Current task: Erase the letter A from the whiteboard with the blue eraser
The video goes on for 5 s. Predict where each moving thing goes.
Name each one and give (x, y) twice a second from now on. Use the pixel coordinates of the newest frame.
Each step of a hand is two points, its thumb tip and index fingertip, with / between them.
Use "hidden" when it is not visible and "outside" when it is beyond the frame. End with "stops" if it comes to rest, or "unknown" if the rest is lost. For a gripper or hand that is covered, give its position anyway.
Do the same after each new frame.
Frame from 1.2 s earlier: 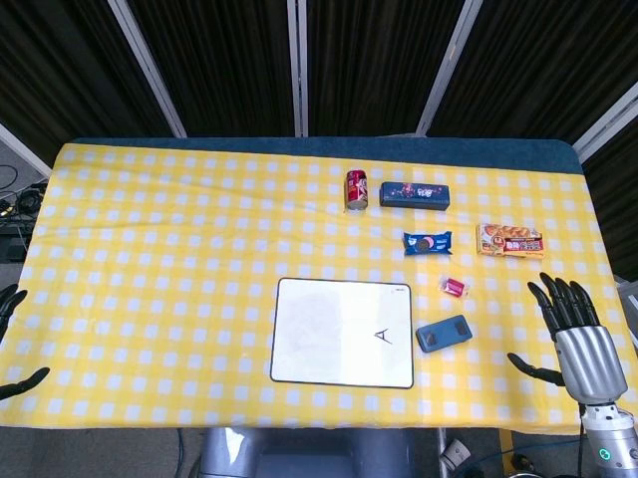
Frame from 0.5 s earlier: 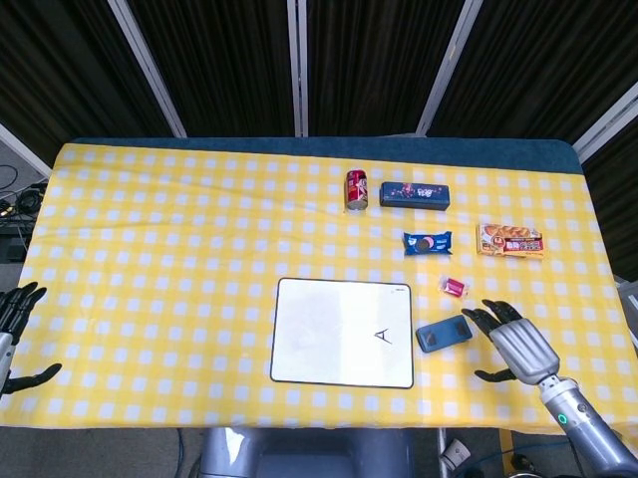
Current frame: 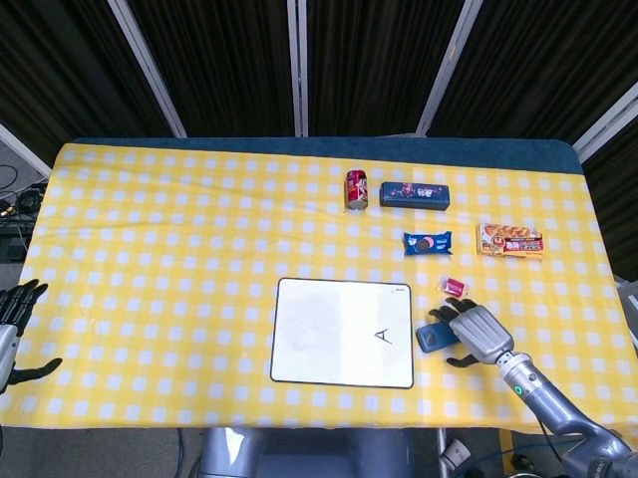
blue eraser: (444, 334) (443, 333) (433, 331) (411, 326) (389, 318) (386, 348) (389, 337) (391, 321) (386, 343) (384, 347) (389, 315)
right robot hand: (447, 360)/(429, 313) (442, 353)/(429, 317) (429, 347)/(421, 317) (405, 342)/(398, 311) (381, 335)/(374, 303) (383, 363)/(370, 333) (385, 352)/(373, 321) (385, 336)/(376, 305) (381, 357)/(368, 327) (378, 363)/(365, 332) (381, 331)/(374, 300)

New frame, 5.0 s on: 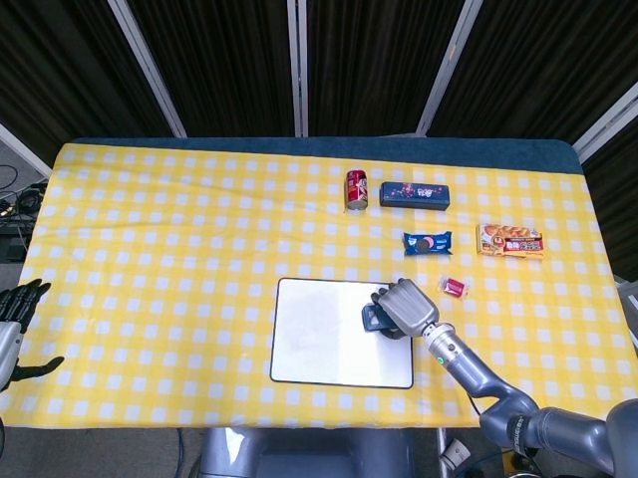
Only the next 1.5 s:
blue eraser: (389, 315) (388, 350) (439, 321) (448, 318)
right robot hand: (381, 331)/(374, 300) (385, 365)/(371, 334) (431, 337)/(425, 304) (449, 337)/(438, 282)

